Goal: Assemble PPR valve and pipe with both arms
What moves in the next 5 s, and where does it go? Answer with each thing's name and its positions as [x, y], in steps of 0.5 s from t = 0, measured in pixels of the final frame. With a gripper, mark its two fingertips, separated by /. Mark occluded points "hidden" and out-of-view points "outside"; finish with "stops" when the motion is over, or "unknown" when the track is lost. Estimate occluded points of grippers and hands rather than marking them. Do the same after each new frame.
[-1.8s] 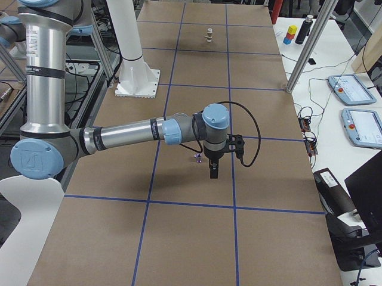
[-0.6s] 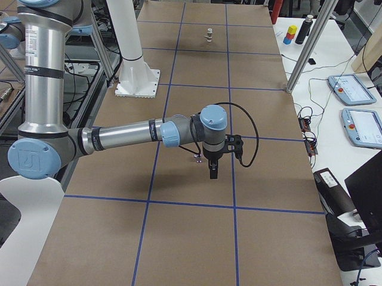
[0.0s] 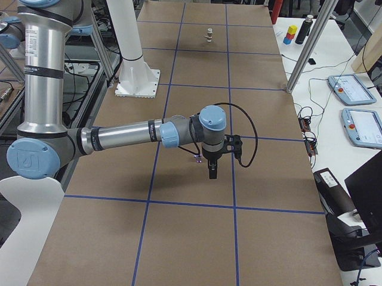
white PPR valve: [209, 35] [209, 35] [209, 35] [209, 35] [209, 35] [209, 35] [208, 36] [211, 38] [215, 45] [217, 58] [220, 72]
robot's left gripper: outside/[211, 1] [214, 10]/[213, 16] [211, 22]/[210, 28] [209, 26]/[209, 31] [209, 27]/[209, 33] [210, 29]/[209, 33] [209, 31]/[209, 33] [210, 31]/[210, 33] [214, 40]/[215, 43] [219, 62]/[220, 66] [223, 74]/[224, 77]

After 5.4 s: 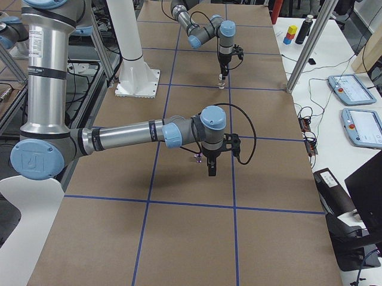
robot's left gripper: [221, 76]/[222, 80] [220, 77]/[221, 80] [221, 76]/[222, 80] [221, 76]/[222, 80] [222, 69]/[223, 77] [215, 49]/[216, 55] [214, 27]/[212, 33] stops
robot's right gripper: [210, 156]/[212, 174] [210, 156]/[211, 174] [210, 155]/[211, 174] [210, 155]/[212, 173] [211, 153]/[213, 172] [210, 142]/[210, 159] [199, 144]/[199, 159] [198, 148]/[198, 163] [200, 150]/[200, 163] stops

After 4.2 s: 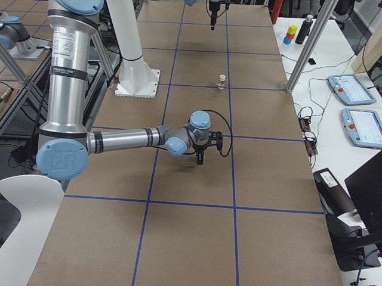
small chrome pipe fitting: [198, 158] [198, 158] [198, 158] [198, 158] [209, 141] [222, 122] [225, 102] [227, 82] [228, 69] [226, 70] [224, 71]
robot's right gripper: [200, 150]/[200, 163] [199, 151]/[200, 163] [199, 152]/[199, 163] [198, 155]/[199, 159] [203, 146]/[203, 150] [221, 120]/[221, 124] [233, 88]/[232, 91] [231, 70]/[230, 73] [229, 67]/[228, 70] [225, 69]/[224, 71] [224, 70]/[223, 72]

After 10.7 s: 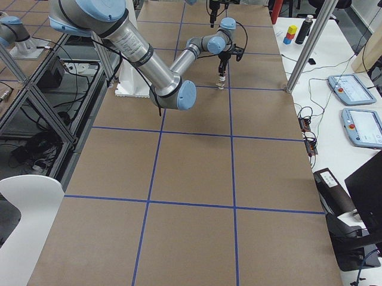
robot's left gripper: [213, 21]/[211, 28] [213, 21]/[211, 28] [214, 20]/[212, 27] [216, 14]/[214, 20] [216, 4]/[213, 10] outside/[213, 3] stops
robot's right gripper: [223, 71]/[221, 76] [224, 67]/[221, 75] [227, 73]/[223, 84] [233, 100]/[233, 112] [234, 129]/[237, 143] [233, 145]/[236, 162] [229, 149]/[230, 168] [229, 150]/[230, 169] [232, 153]/[234, 171] stops

